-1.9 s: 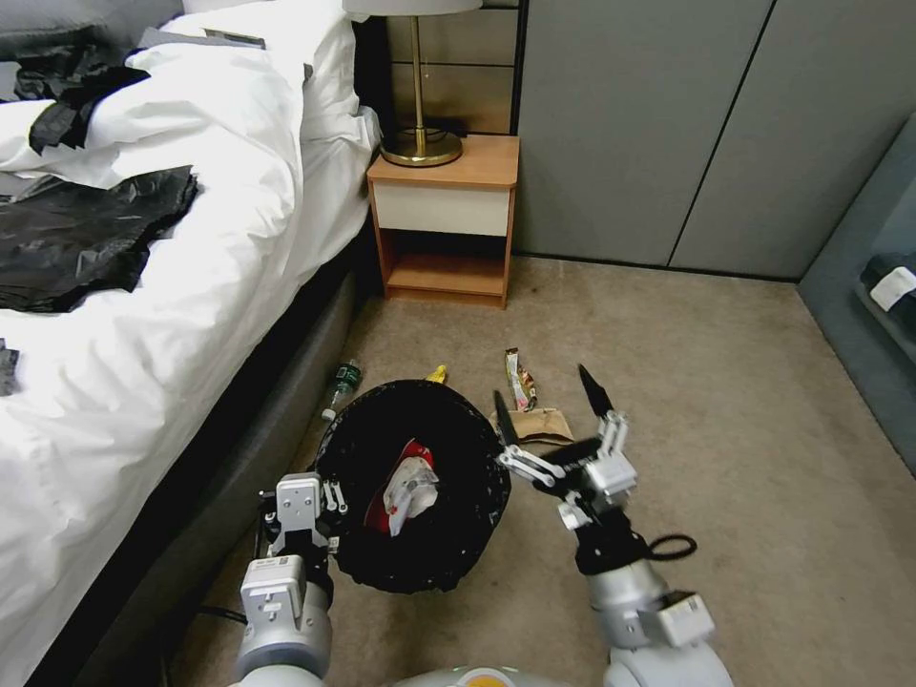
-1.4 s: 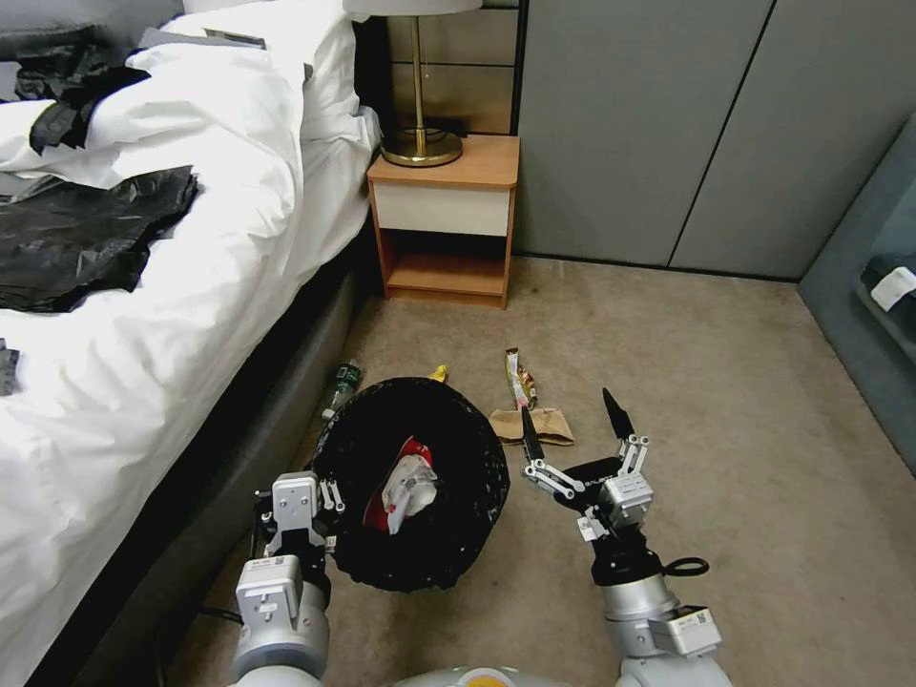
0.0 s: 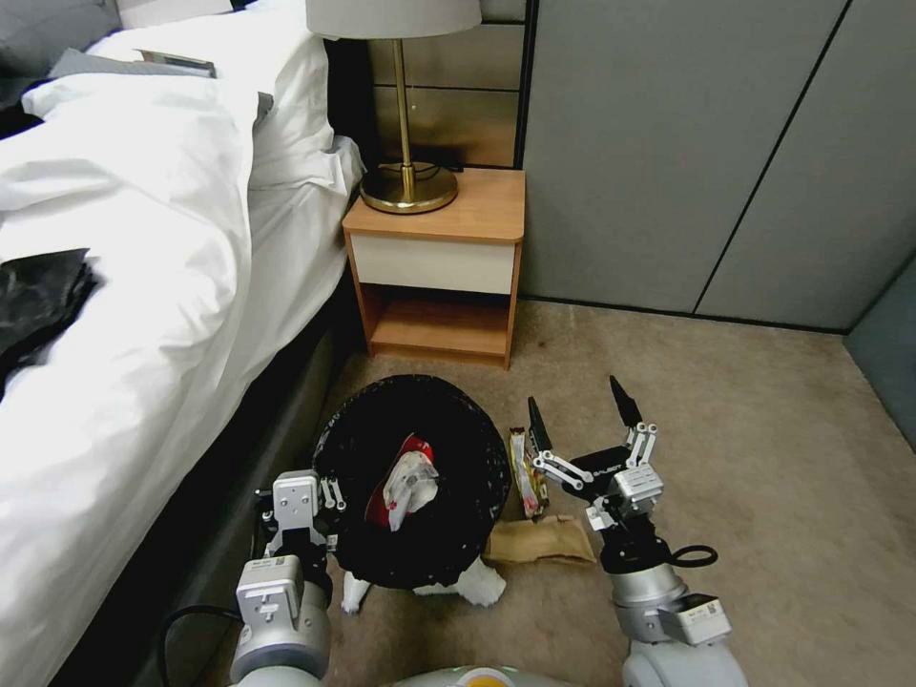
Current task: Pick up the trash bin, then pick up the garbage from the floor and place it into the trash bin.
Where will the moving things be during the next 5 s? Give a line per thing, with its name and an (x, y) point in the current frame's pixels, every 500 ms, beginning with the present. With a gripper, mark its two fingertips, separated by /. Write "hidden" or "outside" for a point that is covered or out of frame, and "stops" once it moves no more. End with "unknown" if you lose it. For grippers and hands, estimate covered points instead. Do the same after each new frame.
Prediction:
brown paper bag: (540, 541) (540, 546) (540, 544) (538, 545) (536, 547) (534, 543) (533, 519) (533, 495) (502, 472) (451, 451) (399, 429)
robot's right gripper: (611, 381)/(533, 402) (614, 389)/(546, 424) (563, 496)/(538, 558) (548, 522)/(531, 579) (550, 507)/(529, 556) (539, 523)/(525, 552) (533, 537)/(533, 537) (533, 522)/(533, 522) (567, 383)/(566, 384) (521, 343)/(520, 344) (427, 423)/(427, 424)

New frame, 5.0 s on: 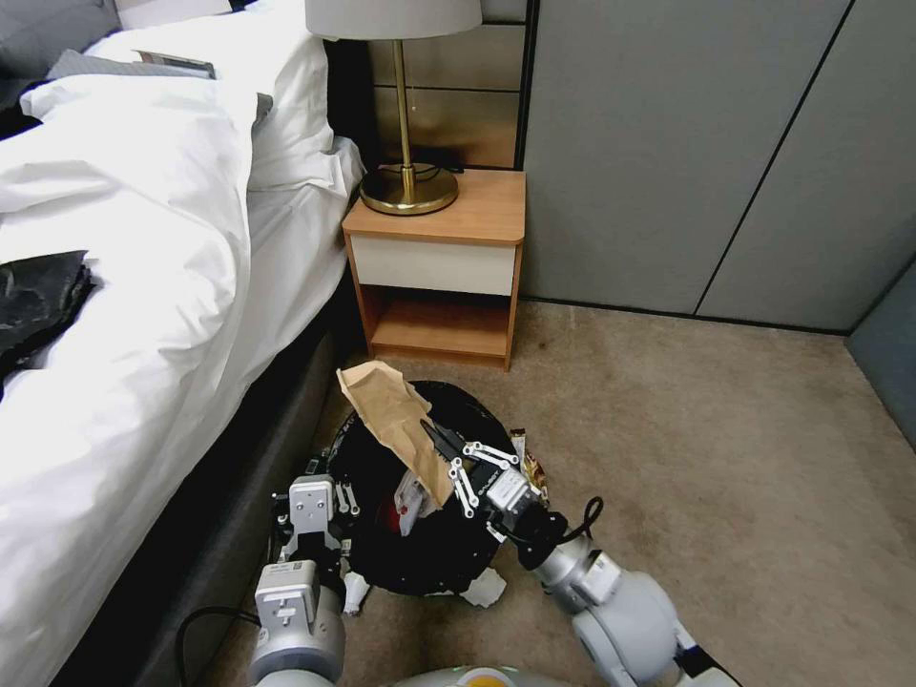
black trash bin: (422, 488) (419, 486) (416, 483) (412, 482) (408, 481) (404, 479) (404, 484) (405, 494) stops
brown paper bag: (399, 429) (395, 449) (390, 469) (386, 477) (383, 477) (381, 477) (381, 481) (384, 492) stops
long multicolored snack wrapper: (528, 475) (528, 475) (528, 475) (528, 475) (528, 475) (528, 475) (528, 475) (528, 475) (529, 475) (534, 473) (542, 449)
robot's left gripper: (335, 454)/(335, 454) (335, 452)/(335, 451) (326, 447)/(327, 447) (324, 451)/(324, 451) (317, 449)/(318, 449) (315, 449)/(316, 449) (316, 453)/(316, 453) (319, 463)/(320, 463) stops
robot's right gripper: (427, 423)/(427, 424) (439, 441)/(426, 455) (456, 436)/(414, 484) (570, 332)/(481, 381) (681, 410)/(594, 421) (659, 382)/(583, 392) (569, 421)/(519, 435) (558, 450)/(516, 464) (544, 472)/(513, 483) (537, 474)/(524, 478) (535, 459)/(535, 459)

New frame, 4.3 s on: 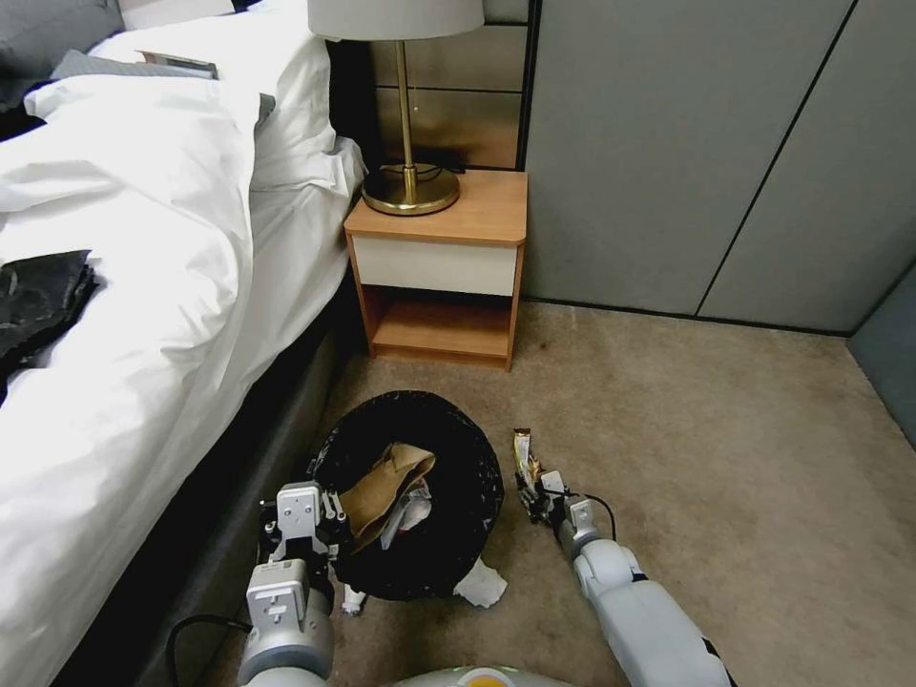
long multicolored snack wrapper: (530, 475) (540, 471) (545, 415) (496, 436) (446, 457) (414, 474) (407, 486) (397, 489) (389, 483) (384, 479) (384, 477)
robot's right gripper: (538, 474)/(519, 481) (537, 473)/(533, 474) (539, 414)/(539, 414) (455, 414)/(455, 414) (407, 480)/(407, 480) (416, 474)/(407, 485) (430, 462)/(394, 511) (446, 428)/(391, 497) (567, 318)/(482, 363) (689, 391)/(602, 400) (679, 384)/(594, 394)

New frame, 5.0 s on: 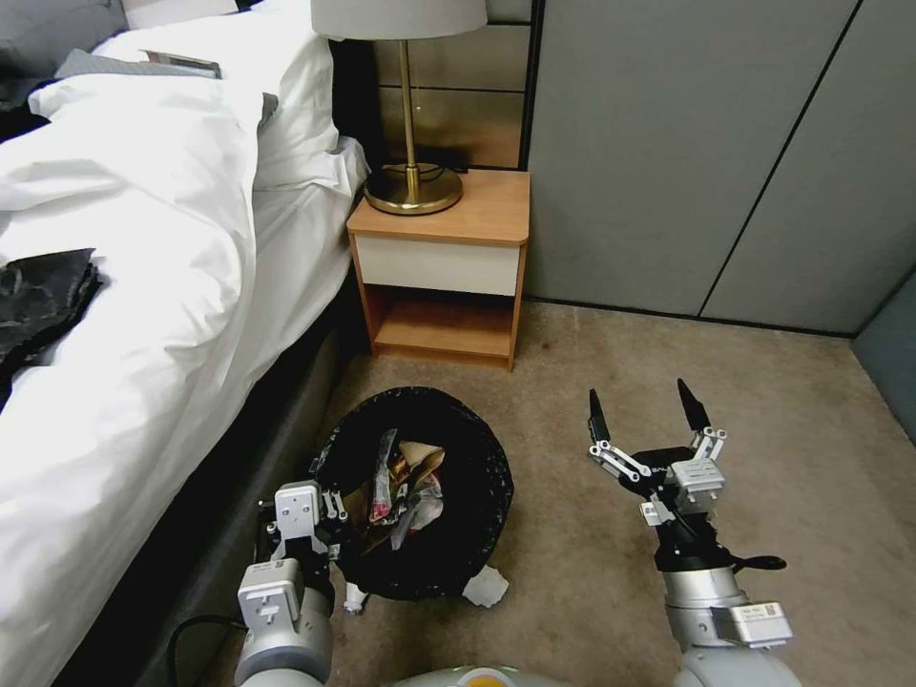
black trash bin: (412, 494) (416, 497) (419, 498) (421, 497) (424, 497) (425, 499) stops
long multicolored snack wrapper: (384, 477) (385, 481) (381, 487) (376, 493) (372, 498) stops
crumpled white tissue: (462, 580) (496, 577) (524, 582) (550, 589) (572, 595) (572, 595) (571, 594) (570, 589) (574, 563) (598, 436) (496, 425)
red and white wrapper: (412, 502) (414, 506) (422, 505) (432, 504) (441, 503) stops
robot's right gripper: (679, 384)/(594, 394) (669, 379)/(587, 389) (658, 382)/(577, 396) (654, 385)/(574, 402) (584, 522)/(538, 560) (585, 555)/(547, 593) (581, 564)/(551, 592) (571, 573)/(561, 581) (570, 563)/(569, 564) (606, 419)/(605, 419) (508, 381)/(508, 381)

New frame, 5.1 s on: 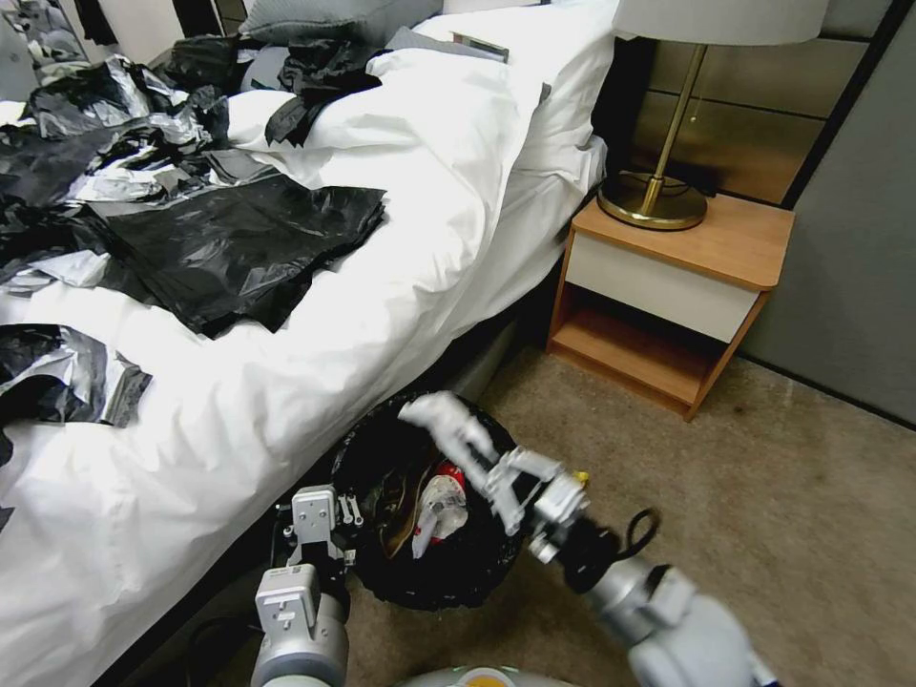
crumpled white tissue: (455, 437) (436, 469) (435, 492) (445, 505) stops
robot's right gripper: (479, 407)/(479, 407) (434, 468)/(425, 478) (450, 461)/(412, 499) (466, 442)/(411, 498) (606, 357)/(521, 392) (652, 414)/(575, 430) (611, 446)/(558, 438) (596, 496)/(550, 485) (597, 486)/(553, 476) (583, 492)/(549, 485) (574, 485)/(559, 482)

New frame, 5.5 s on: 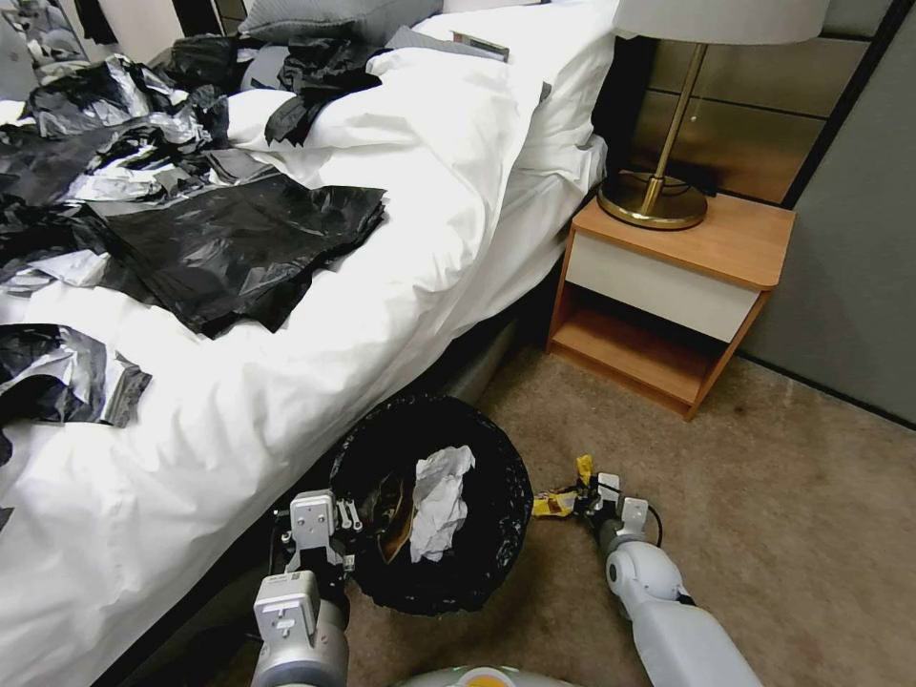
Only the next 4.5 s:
yellow snack wrapper: (564, 492) (549, 450) (457, 406) (441, 461) (436, 483) (453, 485) (473, 519) (480, 542) stops
robot's right gripper: (579, 481)/(579, 481) (616, 380)/(616, 380) (468, 362)/(468, 363) (428, 448)/(428, 448) (436, 456)/(422, 469) (453, 445)/(408, 490) (466, 413)/(404, 480) (558, 307)/(466, 364) (672, 350)/(578, 370) (663, 377)/(577, 393)

